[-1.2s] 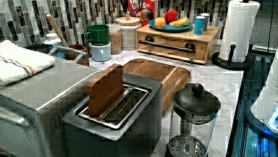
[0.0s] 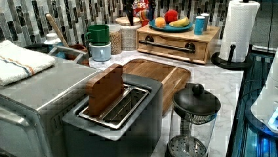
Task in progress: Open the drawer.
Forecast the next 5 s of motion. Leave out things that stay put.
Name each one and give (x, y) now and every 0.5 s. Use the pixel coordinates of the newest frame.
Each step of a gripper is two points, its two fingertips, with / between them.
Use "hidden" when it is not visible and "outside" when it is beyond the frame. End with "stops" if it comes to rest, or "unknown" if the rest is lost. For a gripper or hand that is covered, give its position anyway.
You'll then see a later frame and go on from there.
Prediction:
wooden drawer with black handle: (177, 42) (177, 42) (177, 42) (177, 42) (177, 42) (177, 42) (177, 42) (177, 42) (176, 43) (173, 46) (168, 49)
black robot gripper: (132, 25)/(151, 21) (147, 35)/(160, 28) (157, 39)/(167, 29) (159, 34)/(168, 26) (159, 37)/(167, 28) (160, 43)/(168, 35) (162, 54)/(169, 45) (162, 56)/(170, 47) (158, 56)/(168, 48) (151, 60)/(162, 53) (143, 67)/(154, 59)

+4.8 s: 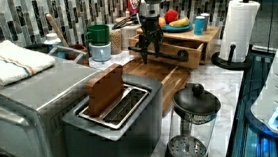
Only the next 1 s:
wooden drawer with black handle: (170, 48) (165, 52) (163, 54)
black robot gripper: (146, 64)/(157, 57) (139, 71)/(150, 63) (136, 74)/(148, 65)

